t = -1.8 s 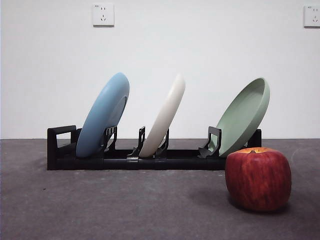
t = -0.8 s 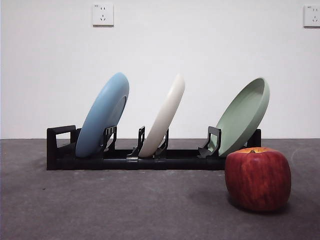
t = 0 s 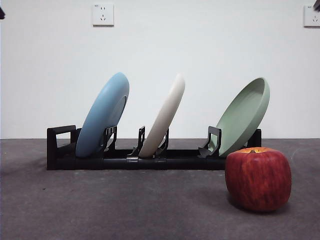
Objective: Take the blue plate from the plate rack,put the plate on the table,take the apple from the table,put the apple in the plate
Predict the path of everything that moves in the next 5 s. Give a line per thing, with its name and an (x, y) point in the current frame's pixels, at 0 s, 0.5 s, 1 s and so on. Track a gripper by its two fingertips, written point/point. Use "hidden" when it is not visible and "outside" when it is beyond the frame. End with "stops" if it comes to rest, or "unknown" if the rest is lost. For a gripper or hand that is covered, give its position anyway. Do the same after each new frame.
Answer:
blue plate: (103, 115) (103, 115) (103, 115) (104, 114) (111, 76) (95, 14) (67, 45) (88, 139) (99, 182) (101, 188) (101, 188)
left gripper: (3, 19)/(5, 15) (34, 39)/(60, 16) (80, 67)/(105, 53) (114, 84)/(131, 78) (123, 82)/(128, 83) outside outside (125, 131)/(129, 135) (143, 187)/(146, 192) outside outside
right gripper: (314, 7)/(315, 10) (294, 9)/(295, 12) (294, 9)/(295, 12) (294, 9)/(296, 12) (294, 10)/(296, 13) (295, 10)/(296, 13) (295, 11)/(297, 14) (297, 18)/(298, 21) (297, 20)/(298, 23) (267, 37)/(309, 63) (228, 140)/(279, 138)

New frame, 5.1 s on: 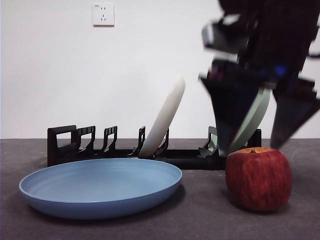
red apple: (258, 179) (262, 178) (200, 135) (124, 135) (112, 160) (106, 164) stops
right gripper: (223, 154)/(274, 148) (236, 191)/(283, 174) (175, 142)/(221, 132) (99, 139)/(144, 136) (86, 166)/(138, 163) (133, 30)/(182, 51) outside (263, 10)/(266, 14) (258, 37)/(261, 43) stops

